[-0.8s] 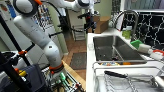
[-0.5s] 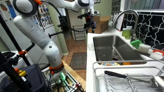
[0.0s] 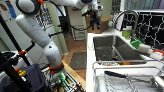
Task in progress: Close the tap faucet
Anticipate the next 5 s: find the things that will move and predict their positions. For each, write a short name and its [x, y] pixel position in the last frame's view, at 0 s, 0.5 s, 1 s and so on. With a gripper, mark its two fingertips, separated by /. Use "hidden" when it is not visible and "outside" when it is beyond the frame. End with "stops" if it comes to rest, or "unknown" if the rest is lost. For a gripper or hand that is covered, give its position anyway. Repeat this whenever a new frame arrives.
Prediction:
gripper: [99, 30]/[94, 30] [108, 23]/[103, 23] [118, 27]/[114, 24] [122, 28]/[119, 25] [140, 35]/[134, 32] [140, 38]/[135, 34] [138, 36]/[132, 33] [136, 36]/[131, 34] [136, 36]/[134, 35] [136, 36]/[134, 35] [135, 35]/[131, 33]

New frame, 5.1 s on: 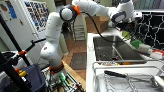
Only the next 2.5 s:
gripper: [135, 34]/[131, 33] [138, 30]/[130, 29] [151, 31]/[139, 30] [129, 26]/[120, 24] [119, 9]/[113, 6] unknown

